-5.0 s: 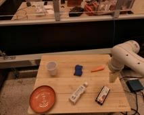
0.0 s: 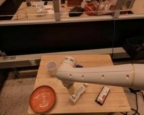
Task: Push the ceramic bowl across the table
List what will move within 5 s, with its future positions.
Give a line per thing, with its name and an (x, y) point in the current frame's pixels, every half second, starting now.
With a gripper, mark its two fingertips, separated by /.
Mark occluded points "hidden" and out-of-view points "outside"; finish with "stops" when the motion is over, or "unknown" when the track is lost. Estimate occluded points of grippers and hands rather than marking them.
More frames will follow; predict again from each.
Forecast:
robot's right gripper: (71, 95)/(63, 80) (68, 96)/(60, 82) (65, 96)/(58, 85) (60, 93)/(58, 90) (55, 93)/(54, 91) (52, 92)/(51, 90) (51, 91)/(50, 90) (50, 92)/(48, 90) (49, 92)/(48, 91) (52, 91)/(50, 90) (56, 89)/(55, 88)

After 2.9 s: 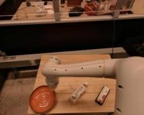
robot's right gripper: (51, 92)/(50, 90) (50, 91)/(49, 90) (50, 92)/(48, 91) (51, 92)/(50, 90) (55, 90)/(54, 89) (58, 88)/(57, 87) (60, 87)/(59, 86) stops

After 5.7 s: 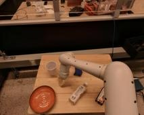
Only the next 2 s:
robot's right gripper: (60, 86)/(59, 85) (60, 86)/(59, 85) (60, 82)/(59, 81) (51, 82)/(49, 81) (46, 92)/(44, 91)

